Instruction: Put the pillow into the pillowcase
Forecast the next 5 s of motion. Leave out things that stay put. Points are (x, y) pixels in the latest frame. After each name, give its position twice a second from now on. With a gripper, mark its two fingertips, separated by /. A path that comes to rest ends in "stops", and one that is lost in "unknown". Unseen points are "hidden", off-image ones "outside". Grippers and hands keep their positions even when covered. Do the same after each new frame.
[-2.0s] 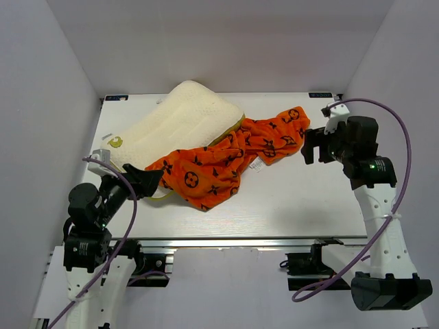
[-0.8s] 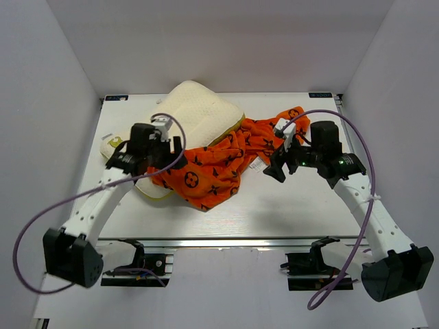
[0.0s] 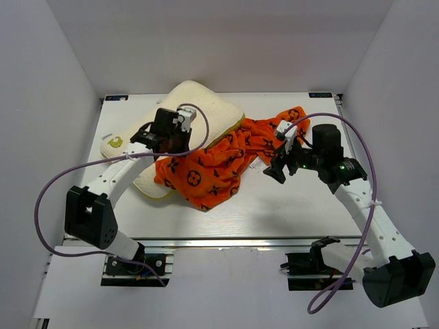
orange patterned pillowcase: (229, 158) (228, 141) (220, 136) (209, 139) (211, 147) (213, 148) (222, 139) (224, 135) (243, 137) (253, 144) (272, 155)
robot's left gripper: (189, 151)/(189, 151) (196, 74)/(196, 74) (163, 68)/(163, 68) (128, 80)/(128, 80) (120, 88)/(137, 82) (184, 126)/(201, 127) (207, 139)/(224, 143) (222, 128)/(235, 132) (248, 97)/(248, 97) (280, 109)/(280, 109) (304, 111)/(304, 111)
robot's right gripper: (263, 170)/(275, 151) (264, 159)/(279, 142) (269, 143)/(288, 129) (266, 145)/(284, 133) (254, 151)/(268, 139) (255, 137)/(256, 136) (270, 103)/(270, 103) (275, 92)/(275, 92) (302, 116)/(302, 116) (291, 164)/(291, 164) (272, 176)/(272, 176)

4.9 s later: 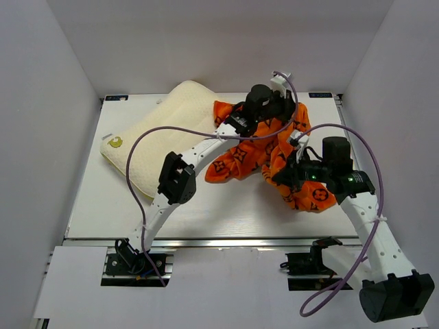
orange patterned pillowcase: (272, 154) (273, 161) (274, 165) (274, 165) (274, 165) (278, 161) (290, 151) (293, 168) (298, 164) (298, 164) (289, 145)
robot's left gripper: (302, 109)/(302, 109) (274, 138)/(284, 142) (232, 125)/(247, 129) (199, 164)/(214, 164) (186, 171)/(200, 170) (199, 178)/(212, 177) (210, 179)/(223, 178) (215, 179)/(227, 179) (206, 177)/(219, 177) (202, 180)/(214, 178) (201, 179)/(213, 177)
robot's right gripper: (272, 177)/(272, 177) (281, 179)/(282, 178) (291, 164)/(302, 156) (251, 154)/(263, 144) (238, 152)/(252, 146) (244, 115)/(244, 115) (328, 74)/(329, 74) (288, 112)/(304, 100) (257, 177)/(272, 168) (257, 182)/(265, 180) (242, 96)/(242, 96)

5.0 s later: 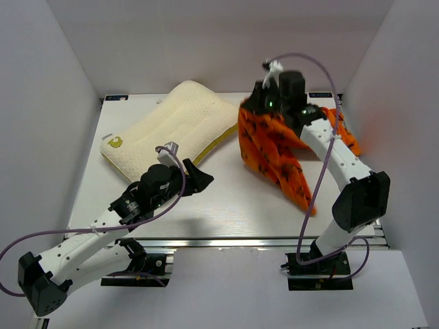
orange patterned pillowcase: (292, 147) (267, 124) (275, 153) (276, 158) (276, 158) (276, 158) (277, 157) (278, 153) (274, 149) stops
robot's left gripper: (201, 180)/(213, 177) (200, 179)/(211, 177) (205, 179)/(218, 177) (212, 167)/(228, 165) (217, 171)/(231, 170) (221, 164)/(234, 164) (231, 163)/(231, 163) (228, 132)/(228, 132) (234, 90)/(234, 90) (212, 116)/(221, 115) (224, 167)/(234, 168)
robot's right gripper: (242, 105)/(242, 105) (288, 89)/(288, 89) (307, 173)/(308, 173) (291, 152)/(312, 138) (259, 128)/(270, 116) (263, 127)/(276, 116) (271, 128)/(273, 126) (318, 116)/(319, 116) (321, 130)/(321, 130) (319, 116)/(331, 114) (276, 158)/(284, 151)

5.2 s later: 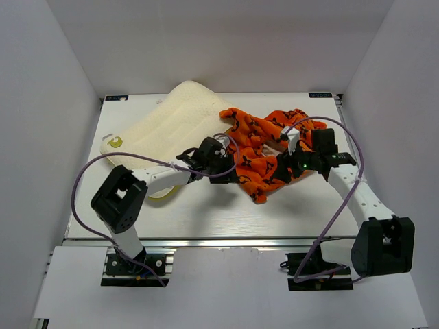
robot's left gripper: (229, 182)/(239, 181) (220, 169)/(233, 167) (195, 184)/(209, 180) (197, 185)/(210, 180) (216, 181)/(229, 176) (236, 175)/(243, 166) (235, 176)/(235, 161) (247, 163)/(245, 150) (247, 164)/(244, 149) (251, 159)/(249, 148) (241, 151)/(241, 151)
robot's right gripper: (272, 175)/(281, 166) (262, 197)/(263, 177) (255, 196)/(253, 178) (241, 175)/(241, 175) (252, 136)/(252, 136) (254, 137)/(254, 137) (254, 141)/(254, 141) (254, 144)/(254, 144) (256, 140)/(256, 140) (255, 141)/(255, 141) (261, 148)/(261, 148)

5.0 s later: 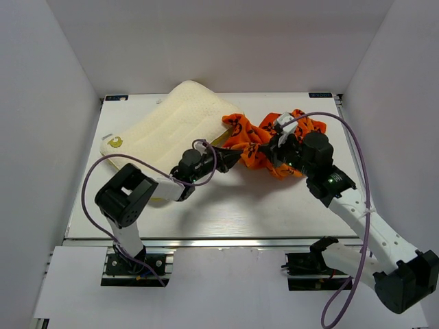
orange patterned pillowcase: (274, 143) (270, 149) (252, 170) (251, 171) (251, 171) (251, 171) (252, 170) (255, 165) stops
robot's left gripper: (244, 151)/(244, 151) (221, 167)/(221, 167) (192, 221)/(192, 221) (176, 192)/(190, 188) (192, 176)/(205, 172) (205, 168)/(208, 168) (208, 168)/(208, 168) (205, 170)/(205, 170) (214, 142)/(215, 142) (234, 150)/(239, 150) (238, 155)/(238, 155)
robot's right gripper: (259, 146)/(259, 146) (262, 173)/(263, 172) (266, 194)/(273, 176) (250, 165)/(259, 152) (239, 153)/(246, 140) (241, 158)/(248, 148) (248, 140)/(248, 140) (263, 116)/(263, 116) (258, 128)/(267, 119) (267, 150)/(277, 141) (269, 146)/(269, 146)

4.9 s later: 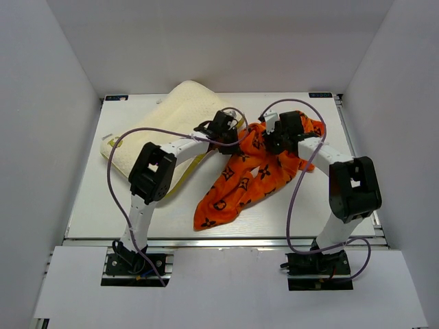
cream pillow with yellow edge: (171, 139) (171, 139) (171, 139) (171, 139) (171, 139) (171, 139) (171, 139) (171, 139) (171, 139) (166, 150) (164, 165)
robot's left gripper: (238, 153)/(241, 153) (230, 160)/(230, 160) (219, 161)/(226, 161) (227, 143)/(233, 143) (241, 157)/(244, 157) (262, 146)/(265, 146) (254, 135)/(258, 134) (195, 102)/(213, 101) (200, 133)/(218, 139) (191, 141)/(191, 141) (195, 172)/(195, 172)
robot's right gripper: (268, 148)/(270, 147) (293, 121)/(293, 121) (288, 149)/(288, 149) (276, 158)/(276, 158) (275, 136)/(275, 136) (272, 138)/(272, 138) (273, 151)/(273, 151) (273, 147)/(273, 147) (273, 147)/(273, 147) (273, 146)/(273, 146) (269, 135)/(269, 135)

